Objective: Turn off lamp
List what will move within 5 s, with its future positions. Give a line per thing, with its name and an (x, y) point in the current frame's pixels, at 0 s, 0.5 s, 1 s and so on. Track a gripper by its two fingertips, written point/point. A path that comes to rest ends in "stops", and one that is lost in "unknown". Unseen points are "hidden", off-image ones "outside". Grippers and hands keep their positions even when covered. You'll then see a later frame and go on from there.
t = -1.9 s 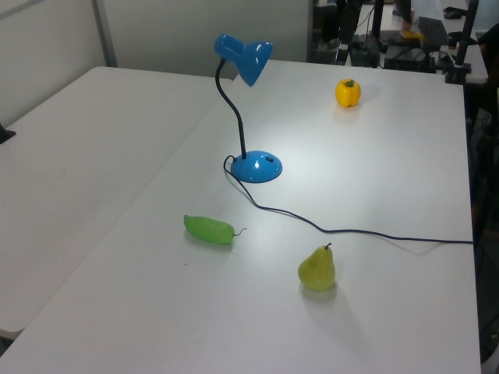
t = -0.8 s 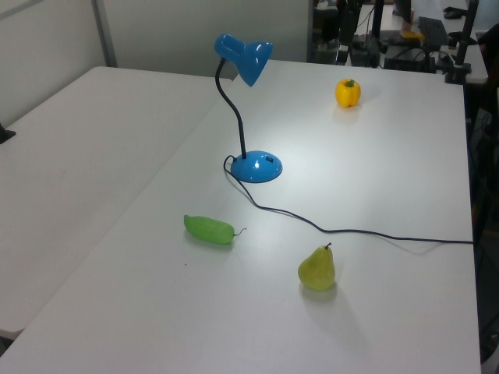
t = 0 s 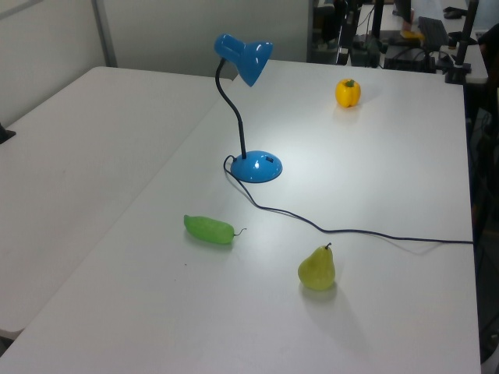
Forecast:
gripper: (342, 60)/(341, 64) (342, 64)/(342, 65) (342, 68)/(342, 68) (346, 89)/(346, 89) (338, 114)/(338, 114) (323, 124)/(323, 124) (300, 130)/(300, 130) (286, 132)/(286, 132) (277, 138)/(277, 138) (273, 145)/(273, 146) (272, 151)/(272, 151)

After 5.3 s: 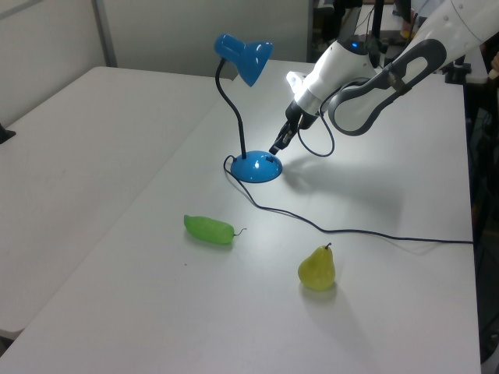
gripper: (272, 152)/(272, 153) (271, 152)/(270, 152) (271, 155)/(271, 156) (270, 156)/(270, 156) (269, 156)/(269, 157) (269, 157)/(269, 157) (270, 158)/(270, 159) (277, 161)/(277, 161) (310, 145)/(307, 152) (352, 98)/(346, 111) (380, 60)/(368, 71)

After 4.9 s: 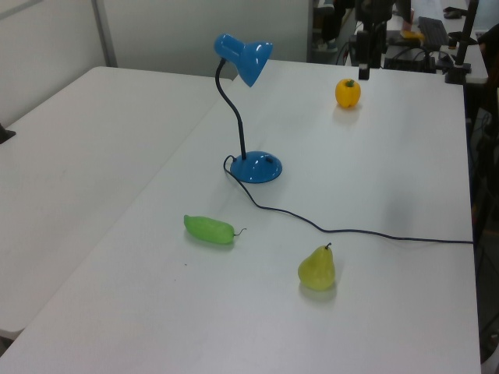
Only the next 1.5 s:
gripper: (374, 70)/(363, 81) (378, 51)/(363, 60) (353, 62)/(345, 73) (341, 63)/(337, 78)

